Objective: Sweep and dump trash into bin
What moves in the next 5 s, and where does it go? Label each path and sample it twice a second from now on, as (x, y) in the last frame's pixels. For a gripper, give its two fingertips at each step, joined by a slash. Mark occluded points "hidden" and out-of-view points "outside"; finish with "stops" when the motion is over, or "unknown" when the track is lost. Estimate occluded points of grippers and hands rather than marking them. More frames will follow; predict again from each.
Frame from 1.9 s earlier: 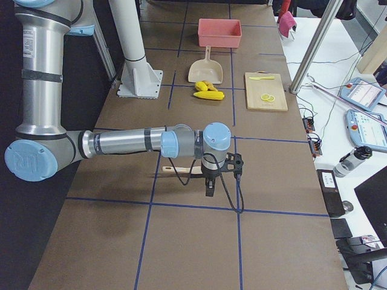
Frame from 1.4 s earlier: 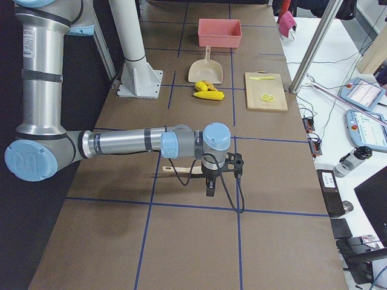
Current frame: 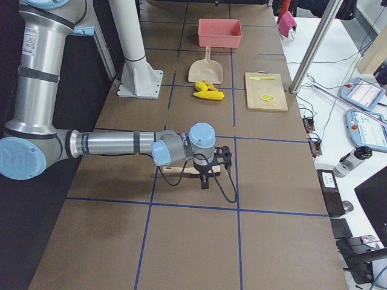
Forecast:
beige hand brush with black bristles: (193, 171) (193, 171) (193, 171) (193, 171) (194, 169) (196, 162) (197, 156) (199, 144) (201, 132) (202, 126) (203, 120)
robot's left gripper: (219, 2)/(215, 6) (226, 18)/(218, 20) (226, 29)/(216, 32) (224, 34)/(214, 36) (224, 35)/(213, 37) (225, 35)/(214, 38) (224, 37)/(213, 39) (218, 45)/(206, 45) (214, 53)/(202, 53) (214, 56)/(202, 56) (213, 57)/(202, 57)
robot's right gripper: (204, 166)/(206, 185) (190, 160)/(191, 178) (180, 160)/(181, 176) (176, 162)/(177, 177) (175, 166)/(176, 178) (176, 170)/(176, 175) (178, 161)/(178, 166) (182, 141)/(183, 145) (182, 132)/(183, 136) (183, 126)/(183, 130) (186, 120)/(186, 124)

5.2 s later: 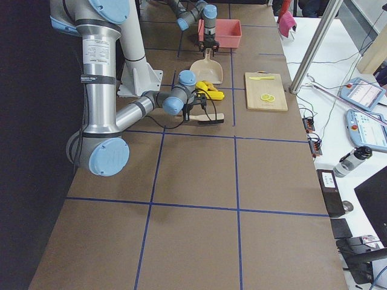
beige hand brush with black bristles: (204, 118) (202, 114) (200, 110) (196, 105) (192, 101) (191, 98) (194, 98) (198, 96) (200, 94) (201, 88) (203, 84)
beige dustpan: (206, 69) (209, 69) (211, 69) (210, 69) (210, 70) (210, 72) (210, 72) (211, 74) (211, 76) (212, 79) (213, 80)
yellow corn cob: (209, 95) (209, 95) (209, 95) (209, 95) (209, 95) (209, 95) (209, 95) (210, 94) (210, 93) (214, 89) (217, 85)
yellow oval toy potato: (201, 86) (201, 86) (201, 86) (201, 86) (201, 86) (201, 86) (201, 86) (200, 87) (201, 86) (205, 82) (208, 78)
orange-brown toy ginger piece: (210, 86) (210, 86) (210, 86) (210, 86) (210, 86) (210, 86) (210, 86) (210, 86) (212, 86) (214, 82) (217, 78)
robot's left gripper: (212, 57)/(203, 57) (211, 57)/(207, 57) (212, 56)/(208, 56) (212, 57)/(208, 57) (211, 58)/(207, 58) (211, 60)/(207, 60) (211, 60)/(207, 61) (211, 61)/(207, 61) (212, 63)/(207, 64) (213, 66)/(208, 67) (213, 68)/(208, 69)
robot's right gripper: (186, 118)/(186, 122) (185, 113)/(185, 116) (183, 110)/(183, 113) (179, 105)/(179, 108) (175, 98)/(175, 101) (174, 95)/(174, 98) (178, 95)/(178, 98) (181, 94)/(181, 97) (183, 90)/(183, 93) (184, 85)/(184, 88) (185, 80)/(184, 83)

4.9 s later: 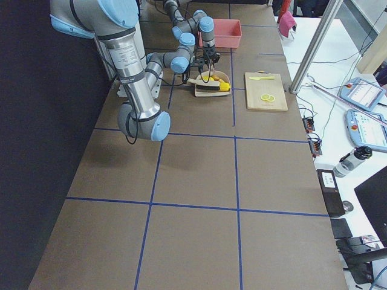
beige hand brush with black bristles: (202, 84) (205, 84) (207, 85) (212, 91) (216, 99) (220, 105) (220, 107) (220, 108) (220, 110) stops
beige dustpan: (212, 82) (216, 77) (220, 73) (225, 56) (231, 36) (234, 19) (229, 9) (226, 8) (224, 8) (227, 13) (229, 17)
yellow corn cob: (216, 86) (219, 82) (223, 78) (227, 61) (232, 40) (235, 22) (229, 14) (220, 26) (212, 35) stops
yellow oval toy potato: (207, 79) (210, 76) (212, 74) (217, 58) (222, 38) (225, 21) (221, 11) (217, 13) (213, 17) (210, 23) (207, 28)
orange-brown toy ginger piece: (216, 79) (219, 76) (222, 73) (226, 56) (230, 36) (233, 19) (229, 9) (225, 13) (221, 17) (217, 23) (213, 29)
robot's left gripper: (213, 68)/(208, 68) (213, 68)/(209, 69) (214, 65)/(210, 66) (223, 52)/(218, 53) (227, 31)/(223, 32) (227, 11)/(223, 12) outside outside outside outside outside
robot's right gripper: (185, 80)/(184, 83) (185, 80)/(185, 83) (189, 78)/(188, 82) (193, 88)/(193, 91) (199, 100)/(199, 103) (201, 103)/(200, 107) (201, 105)/(201, 108) stops

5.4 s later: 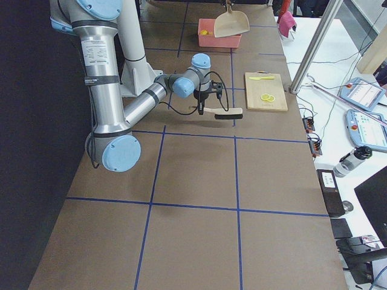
beige hand brush with black bristles: (220, 112) (220, 114) (220, 116) (219, 119) (218, 122) (212, 135) (204, 151) (200, 159) (197, 163) stops
beige dustpan: (231, 22) (223, 39) (215, 56) (210, 66) stops
robot's left gripper: (231, 8)/(226, 9) (222, 33)/(217, 33) (215, 49)/(211, 49) (211, 54)/(207, 54) (211, 56)/(206, 56) (212, 55)/(208, 55) (217, 53)/(208, 54) (220, 50)/(208, 52) (223, 47)/(211, 49) (226, 45)/(214, 48) (232, 35)/(220, 39)
robot's right gripper: (201, 110)/(201, 113) (201, 112)/(201, 116) (201, 114)/(201, 118) (201, 115)/(201, 119) (199, 119)/(199, 123) (189, 139)/(189, 143) (183, 151)/(182, 156) (181, 156)/(181, 160) (180, 160)/(180, 164) (180, 161)/(180, 165) (184, 153)/(183, 166)

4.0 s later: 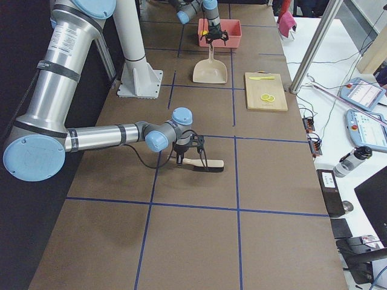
robot's left gripper: (224, 47)/(211, 49) (226, 45)/(214, 48) (233, 33)/(221, 37) (240, 9)/(229, 15) (232, 1)/(227, 6) outside/(224, 0) outside outside stops
robot's right gripper: (180, 160)/(180, 164) (180, 161)/(180, 165) (185, 152)/(183, 167) (198, 154)/(194, 171) (212, 156)/(210, 174) (224, 163)/(223, 182) (228, 170)/(227, 189) (227, 170)/(226, 190) stops

